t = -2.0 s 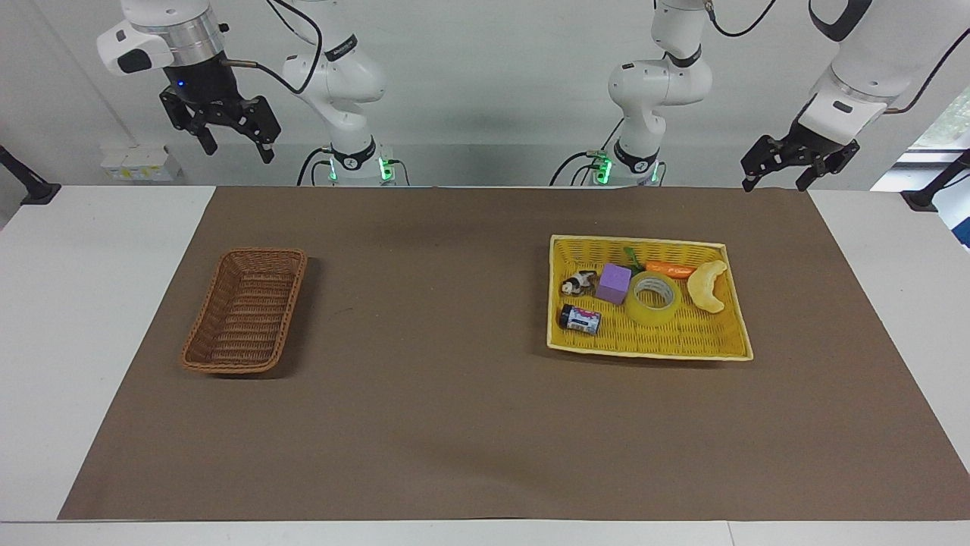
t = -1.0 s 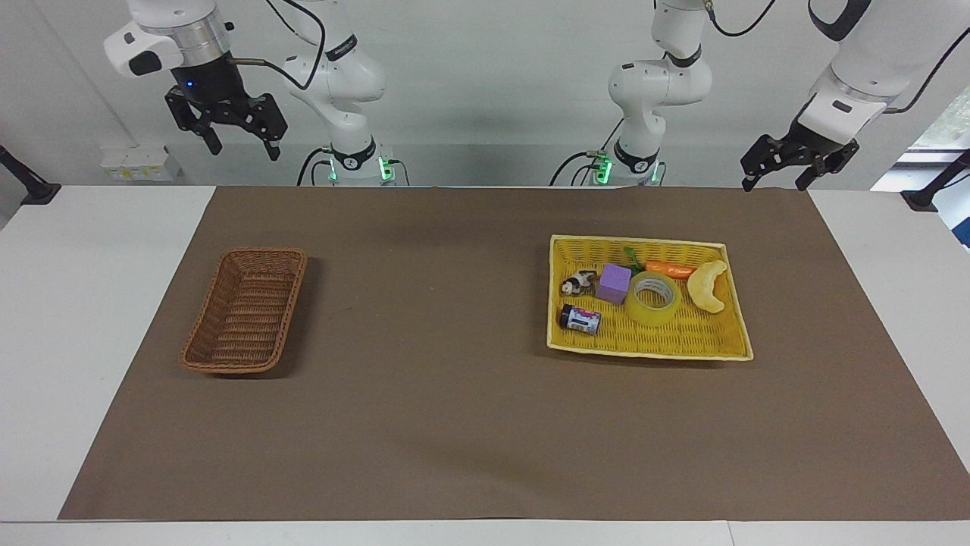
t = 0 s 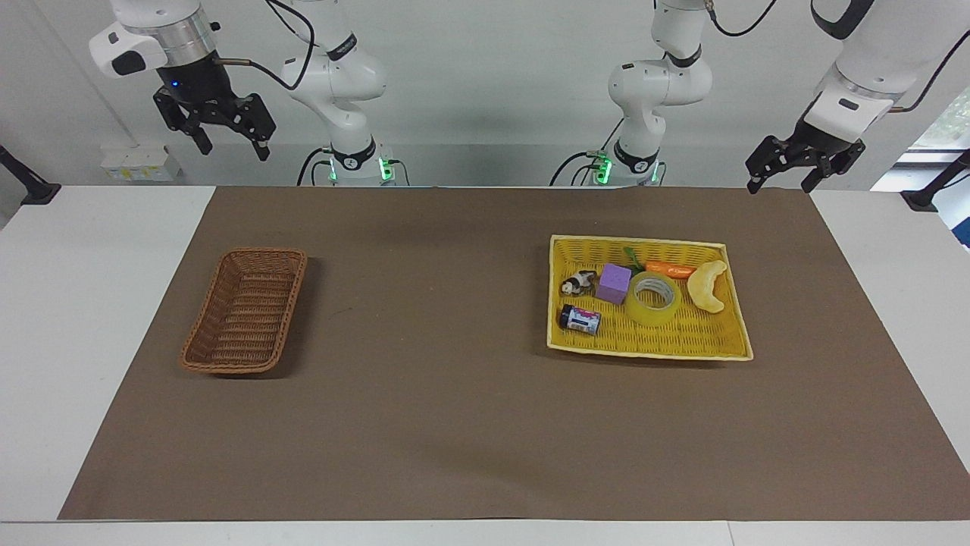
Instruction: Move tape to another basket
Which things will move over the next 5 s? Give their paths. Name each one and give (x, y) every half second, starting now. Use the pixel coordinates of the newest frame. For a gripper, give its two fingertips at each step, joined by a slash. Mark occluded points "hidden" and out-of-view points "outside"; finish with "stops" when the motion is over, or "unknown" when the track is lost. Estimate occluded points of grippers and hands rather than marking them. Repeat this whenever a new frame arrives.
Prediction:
yellow tape roll: (653, 299) (653, 299) (653, 299) (653, 299) (653, 299) (653, 294) (656, 285) (639, 279) (585, 266) (520, 239) (453, 211)
robot's left gripper: (754, 190)/(804, 188) (756, 198)/(806, 196) (730, 225)/(778, 223) (699, 263)/(743, 261) (660, 294)/(700, 295) (655, 300)/(675, 300) (674, 285)/(684, 285) (674, 286)/(684, 286) (599, 273)/(608, 275) (538, 253)/(545, 257) (459, 222)/(467, 228)
robot's right gripper: (209, 150)/(263, 156) (209, 150)/(263, 156) (216, 149)/(271, 153) (224, 156)/(280, 155) (224, 157)/(280, 156) (224, 158)/(280, 156) (224, 158)/(280, 156) (243, 161)/(299, 155) (300, 186)/(352, 174) (353, 191)/(397, 170) (418, 211)/(461, 185)

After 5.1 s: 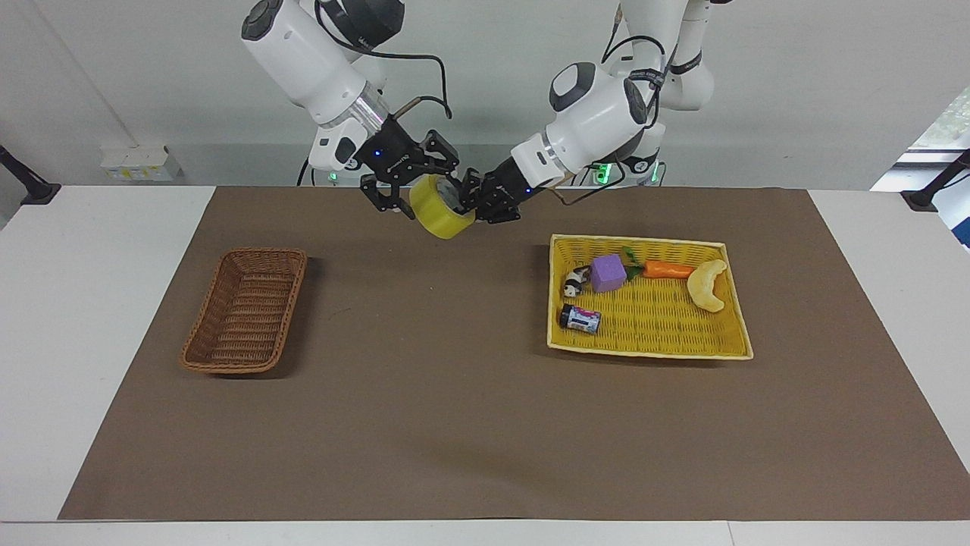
yellow tape roll: (441, 206) (432, 203) (427, 205) (419, 200) (394, 201) (326, 237) (265, 288) (251, 305) (247, 314) (244, 320) (238, 326)
robot's left gripper: (453, 218)/(461, 224) (442, 211)/(450, 216) (436, 216)/(443, 220) (435, 193)/(459, 209) (495, 202)/(523, 210) (561, 239)/(601, 241) (661, 258)/(703, 258) (719, 229)/(766, 229) (722, 227)/(768, 227) (739, 221)/(783, 222) (738, 221)/(782, 222)
robot's right gripper: (416, 214)/(458, 188) (396, 215)/(437, 186) (414, 205)/(435, 190) (410, 205)/(417, 200) (389, 205)/(389, 205) (316, 244)/(316, 244) (260, 292)/(260, 292) (245, 310)/(245, 310) (232, 315)/(255, 306) (208, 320)/(243, 307) (194, 318)/(239, 310)

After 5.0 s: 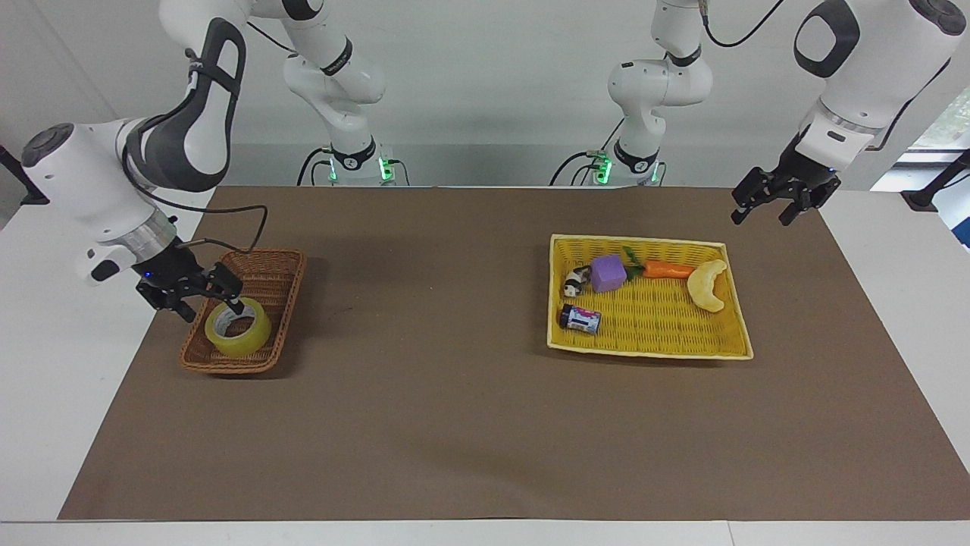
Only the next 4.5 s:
robot's left gripper: (738, 221)/(782, 222) (749, 219)/(801, 216) (752, 212)/(804, 210) (766, 190)/(819, 191) stops
robot's right gripper: (194, 317)/(240, 310) (231, 281)/(281, 282) (235, 207)/(288, 212) (218, 167)/(272, 173) (218, 156)/(274, 160) (221, 157)/(278, 158) (222, 155)/(279, 156) (224, 153)/(280, 154) (207, 157)/(261, 160) (202, 163)/(257, 166)

